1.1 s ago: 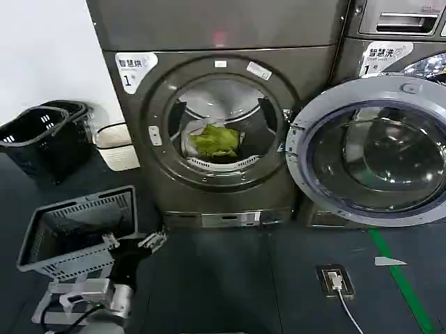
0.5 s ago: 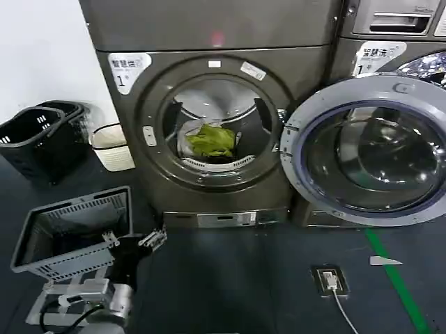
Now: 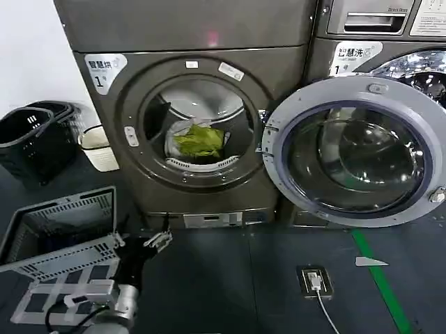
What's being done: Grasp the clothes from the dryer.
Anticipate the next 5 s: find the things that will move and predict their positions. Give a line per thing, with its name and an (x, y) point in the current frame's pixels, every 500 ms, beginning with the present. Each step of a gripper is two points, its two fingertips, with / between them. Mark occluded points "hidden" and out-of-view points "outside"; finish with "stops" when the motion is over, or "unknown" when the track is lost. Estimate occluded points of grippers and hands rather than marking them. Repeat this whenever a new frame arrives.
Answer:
yellow-green garment: (200, 141) (191, 142) (189, 143) (189, 148) (187, 156) (185, 163) (185, 170) (182, 180) (180, 193) (179, 197) (178, 201)
black robot gripper: (128, 215)/(168, 213) (130, 216)/(170, 214) (131, 215)/(171, 213) (131, 212)/(171, 212) (131, 211)/(171, 211) (128, 212)/(168, 212) (128, 212)/(168, 212) (129, 213)/(169, 214) (128, 214)/(169, 214) (134, 198)/(171, 198) (141, 182)/(173, 182)

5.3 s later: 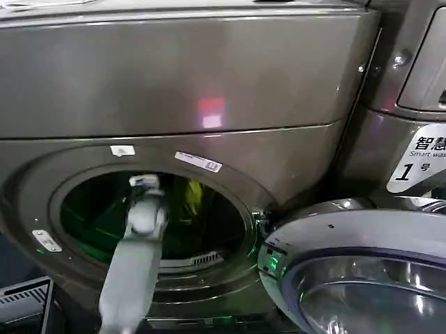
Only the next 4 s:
black robot gripper: (144, 172)/(174, 173) (162, 169)/(192, 173) (167, 183)/(196, 189) (169, 193)/(183, 196) (170, 196)/(177, 197) (173, 190)/(179, 191) (175, 179)/(181, 181) (171, 179)/(177, 180) (167, 181)/(174, 182)

